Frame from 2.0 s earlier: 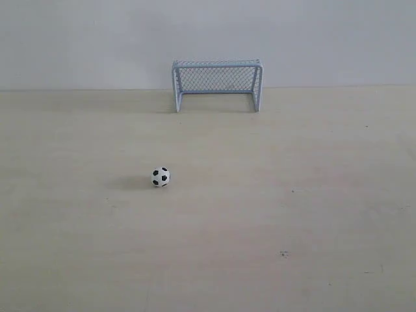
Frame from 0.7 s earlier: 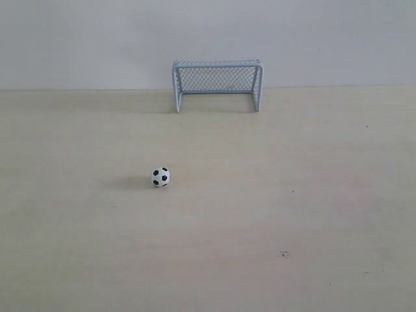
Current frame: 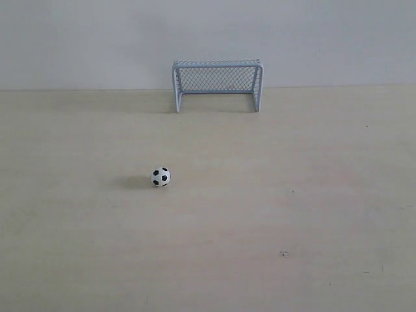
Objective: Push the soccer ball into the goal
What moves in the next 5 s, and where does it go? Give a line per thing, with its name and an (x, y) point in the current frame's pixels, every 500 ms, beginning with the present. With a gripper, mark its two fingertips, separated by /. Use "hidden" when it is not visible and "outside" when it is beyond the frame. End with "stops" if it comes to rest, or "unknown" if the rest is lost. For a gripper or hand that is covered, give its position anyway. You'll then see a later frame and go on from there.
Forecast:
robot's right gripper: outside outside outside outside outside outside outside (375, 85)/(375, 85) (301, 87)/(301, 87) (241, 104)/(241, 104) (206, 122)/(206, 122)

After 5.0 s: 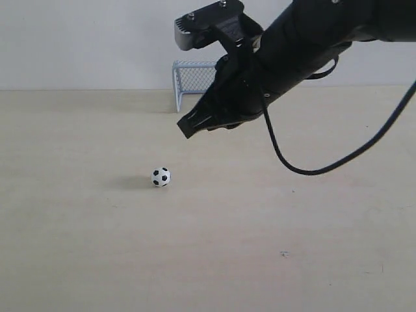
robot's right gripper: (206, 122)/(206, 122) (166, 142)/(166, 142) (149, 147)/(149, 147) (130, 158)/(130, 158) (130, 172)/(130, 172) (138, 189)/(138, 189) (135, 182)/(135, 182) (141, 179)/(141, 179) (149, 193)/(149, 193) (147, 195)/(147, 195) (143, 201)/(143, 201)

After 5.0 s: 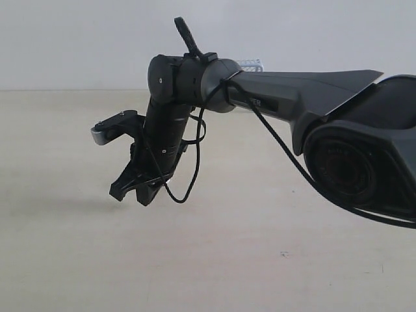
black and white soccer ball: (161, 177) (182, 156) (232, 103) (233, 113) (218, 134) (187, 167) (153, 206) hidden hidden hidden hidden
robot's right gripper: (143, 201)/(143, 201) (143, 200)/(143, 200) (165, 158)/(165, 158) (144, 149)/(144, 149) (162, 144)/(162, 144) (181, 140)/(181, 140) (194, 105)/(194, 105) (248, 112)/(248, 112) (317, 130)/(317, 130) (371, 172)/(371, 172) (411, 208)/(411, 208)

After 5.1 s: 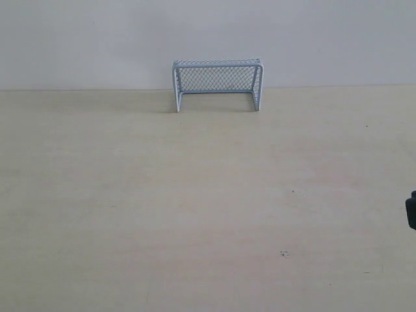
robot's right gripper: (415, 213)/(415, 213) (411, 229)/(411, 229) (411, 226)/(411, 226) (411, 226)/(411, 226) outside outside outside outside outside outside outside

